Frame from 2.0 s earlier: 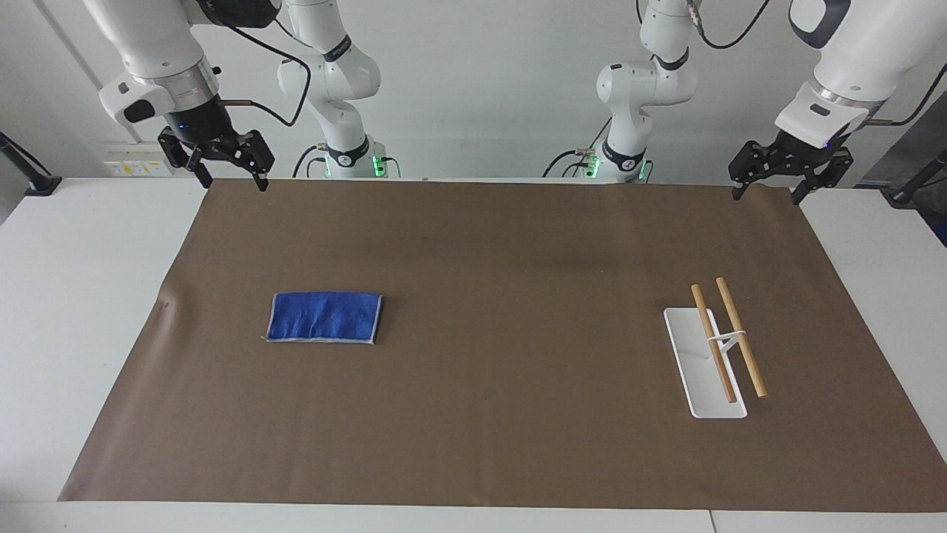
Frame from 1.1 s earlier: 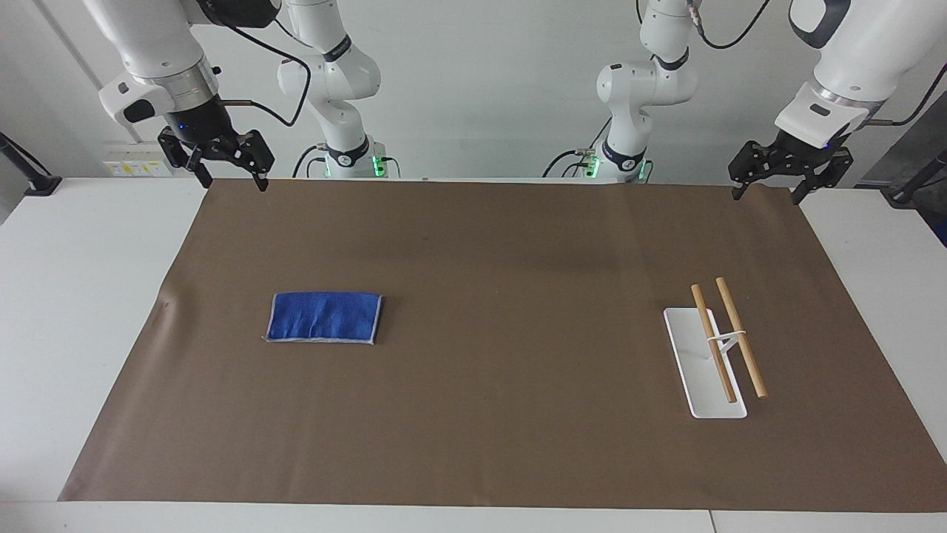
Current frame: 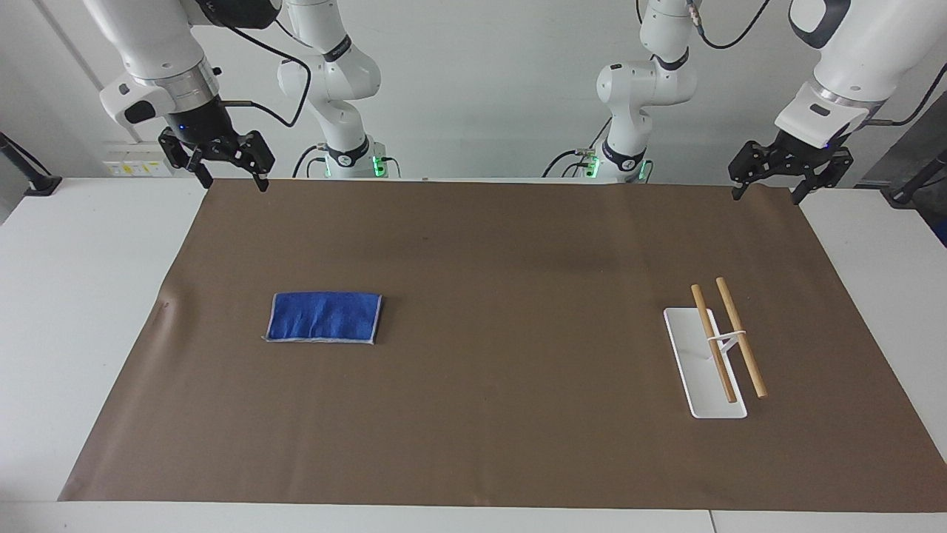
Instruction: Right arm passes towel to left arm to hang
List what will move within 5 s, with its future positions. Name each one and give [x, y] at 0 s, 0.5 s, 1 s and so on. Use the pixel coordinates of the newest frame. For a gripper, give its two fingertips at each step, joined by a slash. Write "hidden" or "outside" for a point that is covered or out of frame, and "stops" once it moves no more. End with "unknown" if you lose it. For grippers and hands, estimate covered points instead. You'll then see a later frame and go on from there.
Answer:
blue towel: [324, 317] [324, 317] [324, 317] [324, 317] [324, 317] [324, 317] [324, 317] [324, 317] [326, 320] [340, 321] [372, 314]
robot's right gripper: [211, 185]/[263, 188] [211, 185]/[263, 188] [210, 184]/[263, 187] [221, 208]/[273, 210] [266, 291]/[313, 291] [291, 316]/[332, 317] [295, 322]/[335, 322] [298, 323]/[337, 322] [310, 325]/[326, 325] [321, 321]/[322, 321] [360, 308]/[362, 308]

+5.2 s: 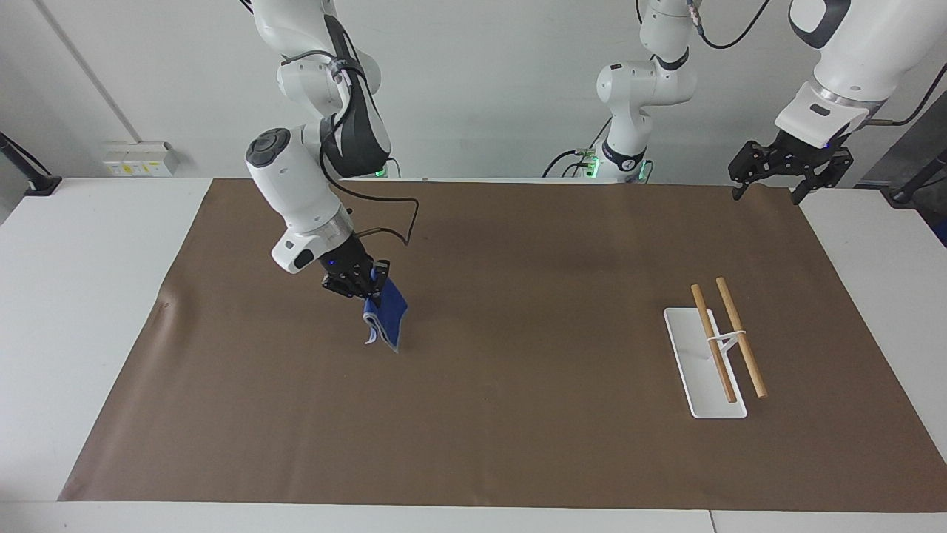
blue towel: [385, 311] [469, 279] [523, 244] [543, 225] [540, 225] [538, 225] [536, 225] [535, 224] [533, 222] [539, 225] [547, 235]
robot's left gripper: [739, 196]/[794, 200] [740, 193]/[794, 197] [683, 201]/[730, 201] [620, 216]/[644, 204] [579, 225]/[580, 207] [577, 234]/[563, 219] [573, 242]/[557, 228] [565, 243]/[550, 229] [553, 241]/[549, 237] [562, 243]/[562, 242] [581, 249]/[581, 249]
robot's right gripper: [381, 304]/[383, 303] [455, 278]/[457, 278] [524, 235]/[524, 234] [532, 223]/[533, 222] stops

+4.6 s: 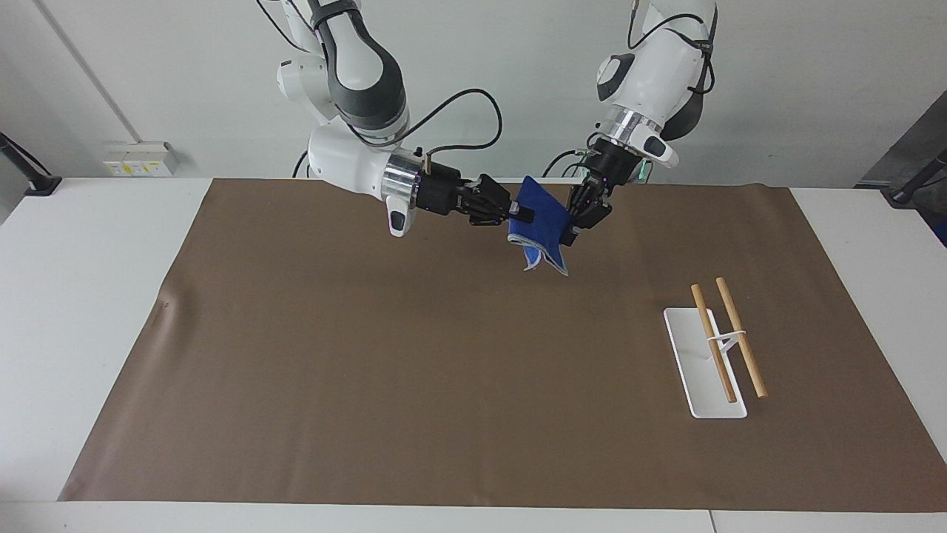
blue towel: [540, 225] [549, 237] [593, 272] [642, 306] [709, 334] [748, 339] [749, 339] [736, 342] [724, 345] stops
robot's left gripper: [566, 244]/[565, 243] [586, 251]/[586, 251] [634, 270]/[633, 270] [678, 307]/[677, 307] [764, 329]/[763, 329] [823, 327]/[822, 327] [819, 327]/[815, 327] [821, 324]/[794, 320] [837, 310]/[782, 299] [801, 302]/[764, 290] [702, 298]/[712, 292]
robot's right gripper: [532, 218]/[533, 217] [529, 223]/[531, 219] [482, 258]/[506, 238] [400, 291]/[440, 278] [347, 288]/[395, 280] [269, 237]/[322, 238] [210, 181]/[263, 187] [209, 179]/[261, 186] [217, 177]/[270, 180] stops

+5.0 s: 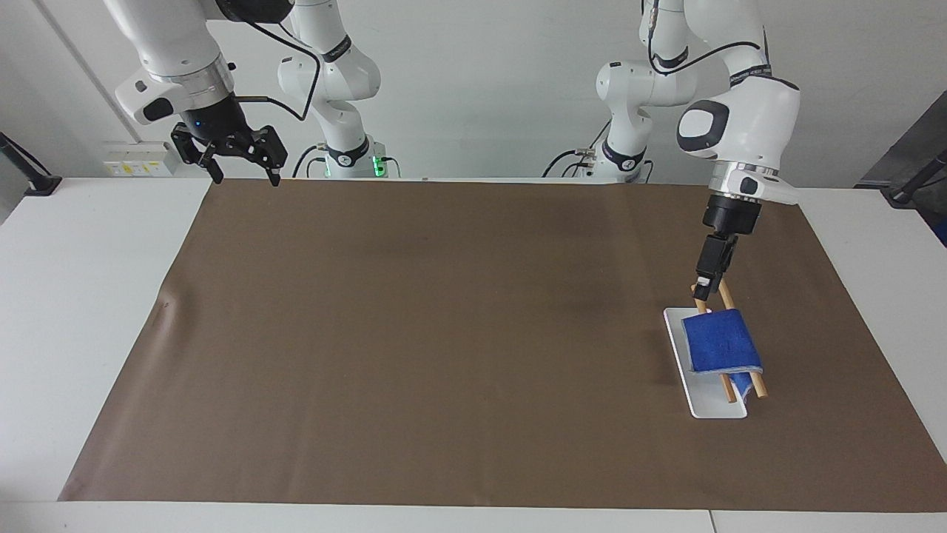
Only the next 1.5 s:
robot's left gripper: [701, 298]/[712, 292] [712, 268]/[761, 267] [745, 206]/[802, 207] [746, 194]/[804, 196]

